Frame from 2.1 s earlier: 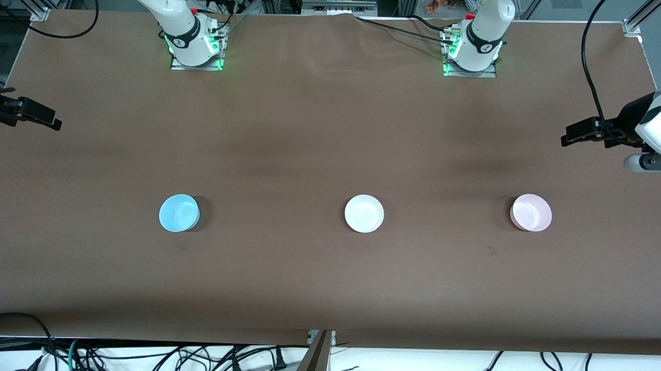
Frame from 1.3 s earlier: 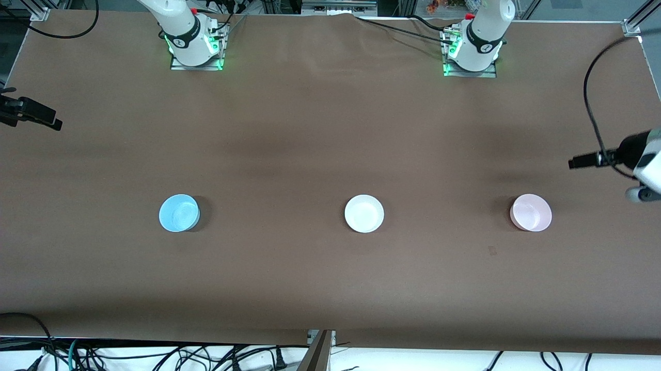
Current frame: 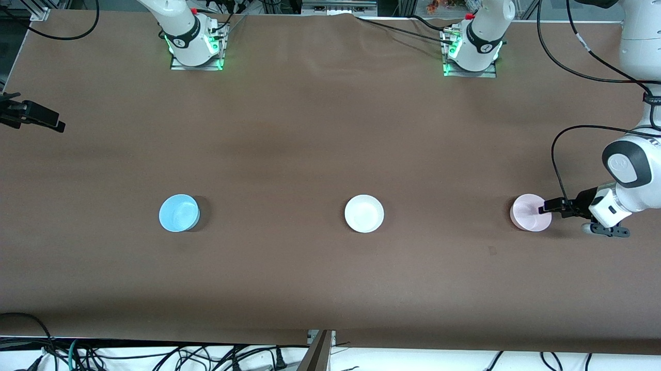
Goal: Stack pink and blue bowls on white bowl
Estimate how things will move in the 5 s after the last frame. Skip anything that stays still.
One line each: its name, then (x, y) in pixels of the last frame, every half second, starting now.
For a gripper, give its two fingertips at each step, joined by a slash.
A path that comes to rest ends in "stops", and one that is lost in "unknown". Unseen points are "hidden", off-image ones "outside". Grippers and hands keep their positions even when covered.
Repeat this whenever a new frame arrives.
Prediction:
pink bowl: (531, 212) (531, 212) (530, 212) (491, 212) (422, 212) (380, 208) (369, 206) (366, 207) stops
robot's left gripper: (541, 211)/(562, 215) (542, 214)/(552, 217) (544, 216)/(545, 216) (529, 221)/(529, 221) (433, 215)/(434, 214) (390, 206)/(391, 206) (383, 204)/(384, 204) (381, 205)/(382, 205) (381, 207)/(382, 207) (379, 209)/(385, 208) (408, 214)/(434, 210)
robot's right gripper: (22, 124)/(62, 128) (21, 124)/(61, 128) (21, 124)/(61, 128) (21, 124)/(61, 128) (21, 124)/(61, 128) (22, 126)/(61, 130) (27, 129)/(65, 134) (28, 130)/(66, 134) (29, 130)/(67, 134) (30, 130)/(68, 134) (36, 135)/(73, 139)

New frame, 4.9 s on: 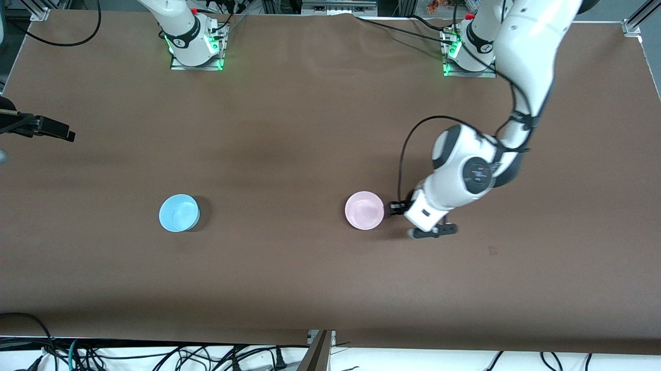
robot's left gripper: (387, 213)/(408, 211) (493, 214)/(522, 207) (565, 176)/(601, 169) (570, 154)/(610, 151) (560, 158)/(600, 155) stops
robot's right gripper: (35, 133)/(72, 137) (38, 136)/(75, 140) (44, 140)/(79, 143) (74, 161)/(109, 162) (102, 198)/(133, 200) (130, 210)/(158, 213) (142, 205)/(169, 207) (144, 203)/(169, 206) (148, 201)/(172, 204) stops

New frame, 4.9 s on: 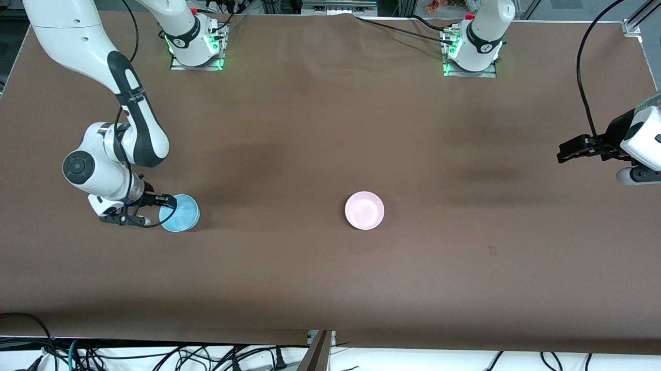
blue bowl: (180, 212) (179, 212) (178, 206) (175, 207) (222, 206) (288, 201) (332, 206) (362, 202) (370, 200) (368, 204) (367, 207)
robot's right gripper: (151, 203)/(171, 206) (156, 204)/(169, 206) (162, 206)/(163, 206) (157, 206)/(158, 206) (203, 203)/(204, 203) (271, 194)/(272, 194) (313, 202)/(314, 202) (347, 198)/(348, 198) (353, 194)/(354, 194) (350, 200)/(350, 200) (348, 204)/(349, 205)

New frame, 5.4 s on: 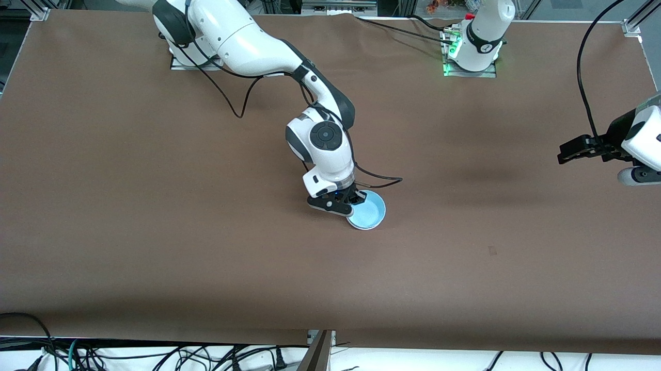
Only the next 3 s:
robot's right gripper: (348, 205)/(348, 206) (345, 205)/(350, 207) (343, 206)/(349, 207) (312, 210)/(318, 213) (239, 184)/(247, 186) (113, 145)/(148, 153) (23, 129)/(65, 140)

